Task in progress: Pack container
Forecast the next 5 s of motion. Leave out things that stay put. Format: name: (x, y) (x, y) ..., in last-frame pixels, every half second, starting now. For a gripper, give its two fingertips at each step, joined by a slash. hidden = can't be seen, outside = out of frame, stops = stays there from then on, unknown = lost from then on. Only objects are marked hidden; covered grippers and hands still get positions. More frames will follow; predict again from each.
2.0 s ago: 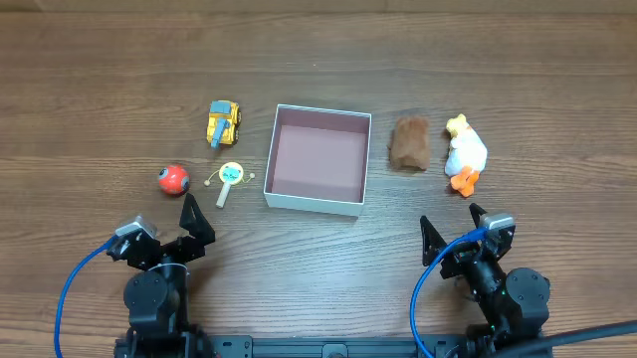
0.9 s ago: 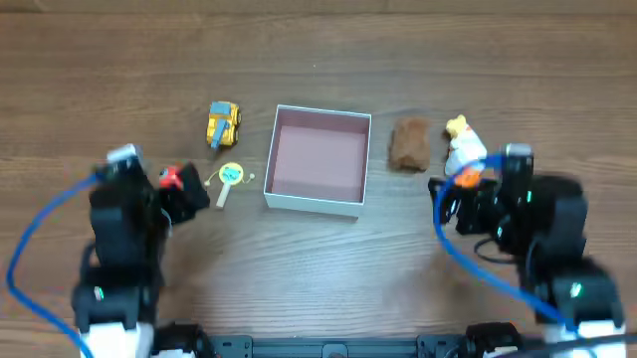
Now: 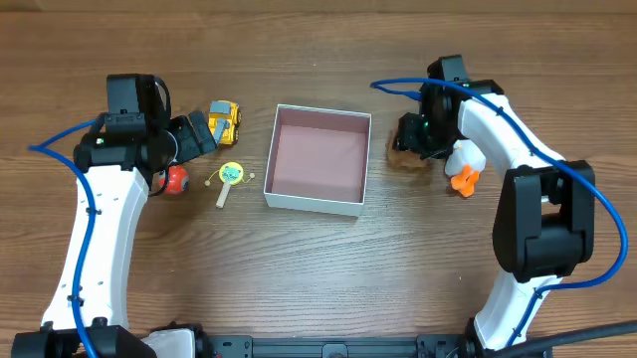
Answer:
white box with pink interior: (317, 160) (317, 160) (317, 160) (317, 160) (317, 160) (317, 160) (324, 162) (334, 165) stops
brown plush toy: (409, 145) (382, 92) (310, 143) (297, 152) (297, 152) (297, 152) (300, 154) (308, 163) stops
white plush duck: (465, 155) (465, 155) (465, 155) (465, 155) (465, 155) (447, 120) (363, 145) (348, 159) stops
yellow toy truck: (223, 123) (223, 123) (223, 123) (223, 123) (223, 123) (223, 123) (223, 123) (223, 123) (223, 123) (220, 122) (267, 144)
robot's left gripper: (160, 155)/(206, 134) (160, 155)/(207, 134) (160, 155)/(207, 134) (160, 155)/(207, 134) (160, 155)/(207, 134) (160, 155)/(207, 134) (160, 155)/(206, 134) (160, 155)/(206, 134) (182, 109)/(227, 108) (211, 131)/(233, 135) (273, 100)/(300, 109)
robot's right gripper: (397, 147)/(419, 152) (375, 101)/(383, 103) (280, 148)/(311, 151) (376, 92)/(433, 100) (453, 135)/(496, 153) (455, 143)/(469, 150) (331, 156)/(349, 159) (340, 101)/(393, 103) (469, 107)/(515, 135) (467, 114)/(514, 141) (467, 119)/(513, 145)

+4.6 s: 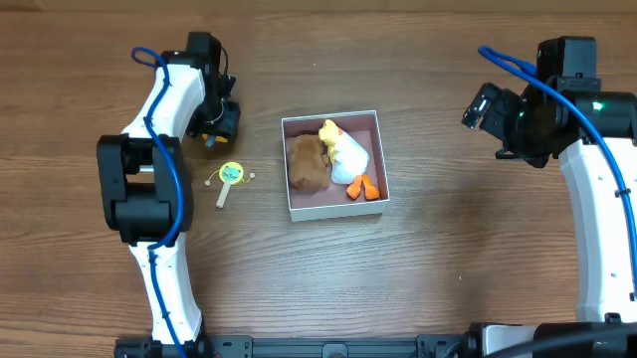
yellow toy truck: (218, 121) (280, 150) (331, 178) (322, 192) stops
red ball: hidden hidden (173, 180) (173, 180) (173, 180) (172, 180) (184, 150) (287, 171) (296, 197) stops
robot's left gripper: (209, 132)/(232, 136) (314, 116)/(339, 132) (312, 169)/(323, 193) (319, 134)/(341, 165) (110, 138)/(171, 138) (153, 187)/(193, 175) (186, 156)/(198, 154) (302, 169)/(323, 181) (283, 162)/(309, 175) (299, 199)/(302, 201) (254, 149)/(285, 159)

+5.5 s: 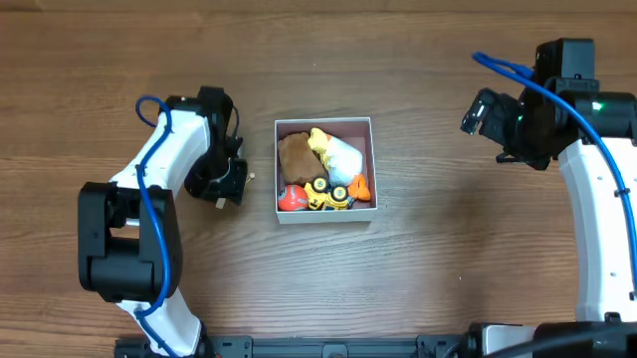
small yellow rattle drum: (229, 181) (227, 177) (268, 153) (329, 142) (321, 164) stops
robot's left gripper: (218, 201)/(240, 202) (225, 193)/(230, 194) (251, 118)/(254, 119) (310, 157)/(331, 163) (171, 76)/(243, 77) (91, 92)/(177, 83) (91, 91)/(177, 83) (90, 91)/(176, 83) (90, 91)/(176, 83) (90, 91)/(176, 83) (82, 69)/(169, 58)
robot's right gripper: (466, 121)/(514, 146) (466, 124)/(514, 148) (466, 125)/(514, 149) (466, 125)/(513, 149) (458, 98)/(508, 111) (489, 126)/(550, 126) (490, 114)/(551, 115) (468, 199)/(522, 201) (450, 210)/(498, 211) stops

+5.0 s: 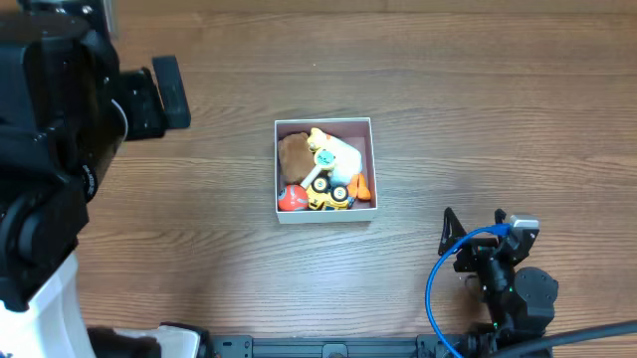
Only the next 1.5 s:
robot's left gripper: (85, 75)/(172, 66) (95, 140)/(159, 120) (129, 211)/(180, 193) (135, 212)/(184, 195)

